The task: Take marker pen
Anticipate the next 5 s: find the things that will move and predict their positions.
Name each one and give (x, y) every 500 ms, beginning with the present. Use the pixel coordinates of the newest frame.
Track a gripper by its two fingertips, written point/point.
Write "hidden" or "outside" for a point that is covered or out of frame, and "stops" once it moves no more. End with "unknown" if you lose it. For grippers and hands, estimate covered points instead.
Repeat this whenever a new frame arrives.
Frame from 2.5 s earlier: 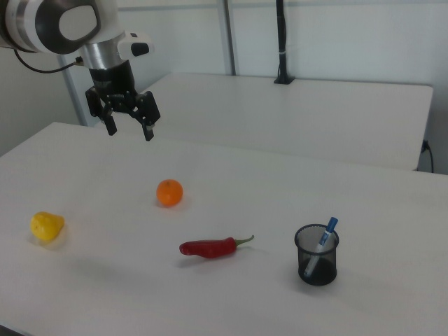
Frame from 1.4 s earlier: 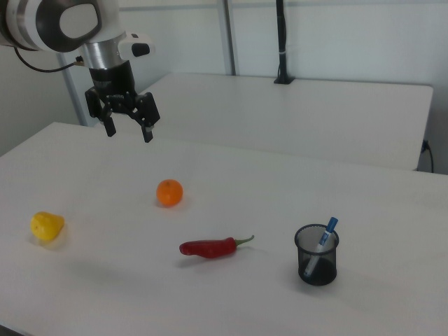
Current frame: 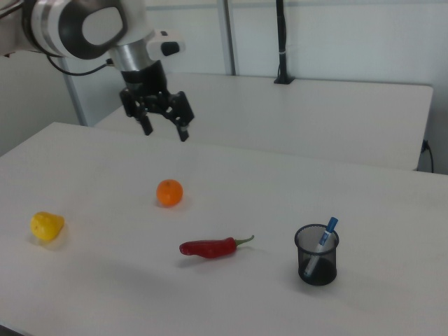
blue and white marker pen: (321, 247) (321, 247) (321, 247) (321, 247) (321, 247) (322, 248) (326, 253) (315, 236) (288, 198) (261, 159) (183, 152)
black mesh pen holder: (316, 255) (316, 255) (316, 255) (316, 255) (316, 255) (318, 256) (324, 258) (327, 259) stops
gripper: (186, 139)/(153, 134) (250, 143)/(219, 136) (294, 169)/(269, 160) (322, 193)/(300, 185) (333, 210)/(317, 203) (341, 222)/(326, 215) (346, 230)/(331, 224) (343, 229)/(337, 227) (345, 195)/(339, 194) (291, 129)/(285, 128) (195, 121)/(189, 120)

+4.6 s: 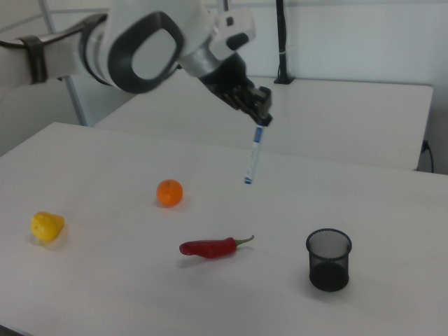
blue and white marker pen: (255, 150) (164, 153) (133, 171) (132, 199) (133, 216) (138, 222) (143, 228) stops
gripper: (270, 122)/(264, 121) (177, 125)/(171, 123) (124, 151)/(119, 148) (131, 182)/(127, 180) (152, 202)/(148, 201) (159, 209)/(154, 208) (161, 218)/(154, 217) (169, 216)/(146, 211) (169, 190)/(143, 184) (143, 156)/(118, 146) (136, 154)/(106, 146)

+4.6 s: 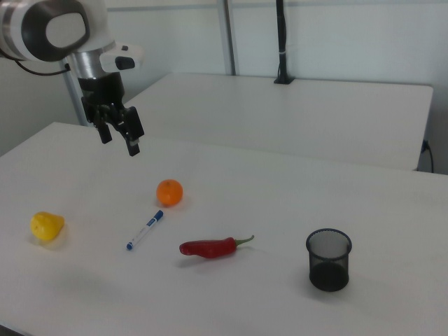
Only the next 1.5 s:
gripper: (136, 154)/(110, 143) (143, 154)/(111, 147) (161, 143)/(130, 136) (159, 141)/(129, 133)

